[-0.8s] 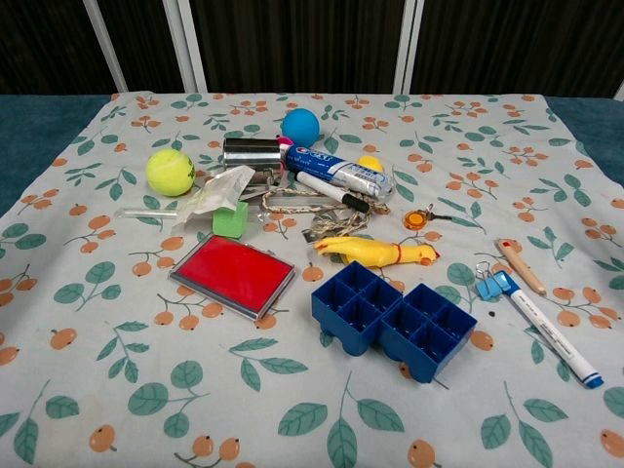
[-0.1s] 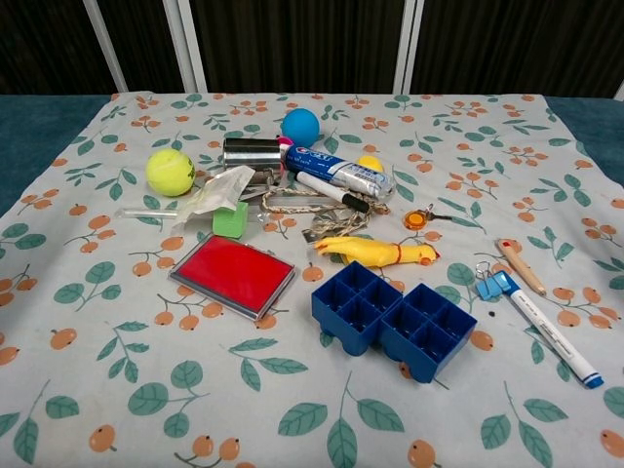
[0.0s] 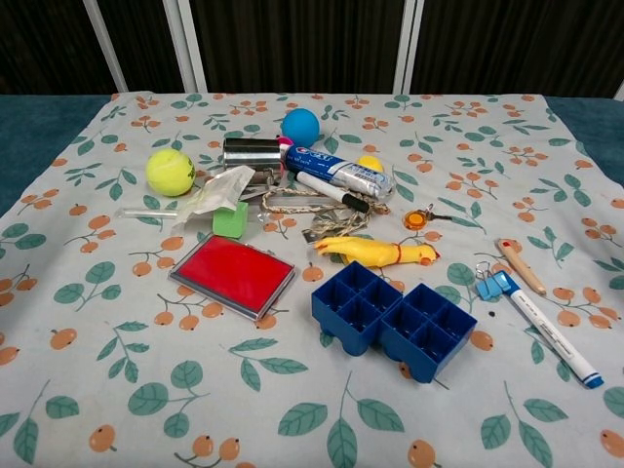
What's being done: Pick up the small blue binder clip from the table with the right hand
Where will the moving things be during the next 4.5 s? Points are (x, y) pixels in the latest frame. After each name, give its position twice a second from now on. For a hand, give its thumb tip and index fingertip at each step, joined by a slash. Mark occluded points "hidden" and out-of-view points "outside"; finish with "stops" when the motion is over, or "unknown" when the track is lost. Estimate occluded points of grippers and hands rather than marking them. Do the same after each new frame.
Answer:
small blue binder clip: (487, 283) (487, 283) (487, 283) (487, 283) (487, 283) (488, 283) (486, 278) (480, 270) (475, 222) (482, 136)
right robot hand: outside outside (565, 223)/(534, 187) (502, 256)/(482, 231) (483, 275)/(472, 257) (485, 278)/(481, 267) (481, 275)/(483, 268) (477, 271)/(483, 265) (473, 221)/(480, 214) (478, 129)/(489, 123)

